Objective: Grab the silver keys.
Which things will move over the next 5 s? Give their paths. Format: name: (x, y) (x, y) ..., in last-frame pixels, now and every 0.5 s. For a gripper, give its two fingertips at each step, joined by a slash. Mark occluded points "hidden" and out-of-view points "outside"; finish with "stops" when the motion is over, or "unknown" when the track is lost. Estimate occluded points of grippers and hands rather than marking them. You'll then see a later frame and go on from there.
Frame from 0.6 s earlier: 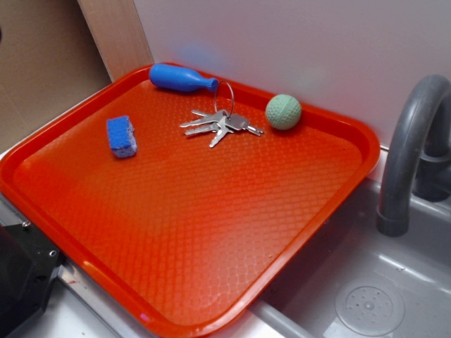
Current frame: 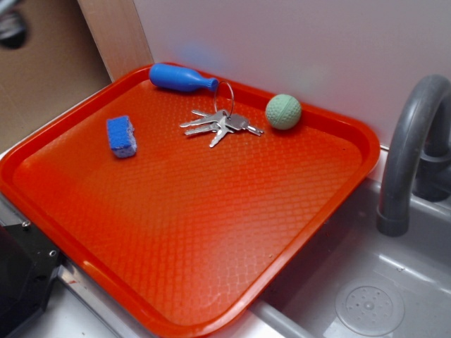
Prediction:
silver keys on a ring: (221, 123) (221, 123) (221, 123) (220, 123) (214, 127) (210, 130) (197, 134) stops
robot's right gripper: outside/(22, 40) (100, 27)/(148, 17) (151, 51)/(198, 28) (180, 81)/(227, 66) (200, 105)/(246, 94) (218, 108)/(243, 103) (211, 108)/(224, 106) (191, 96)/(212, 91) (201, 102)/(245, 95) (192, 103)/(239, 96) (192, 118)/(238, 115)

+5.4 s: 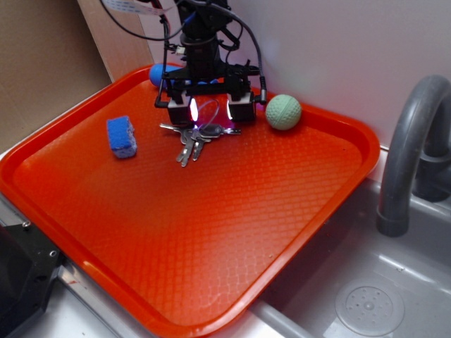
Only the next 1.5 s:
silver keys on a ring: (198, 134) (195, 137) (179, 122) (149, 79)
robot's right gripper: (192, 123)/(239, 119) (189, 129)/(225, 126) (199, 129)/(213, 129) (162, 57)/(172, 57)

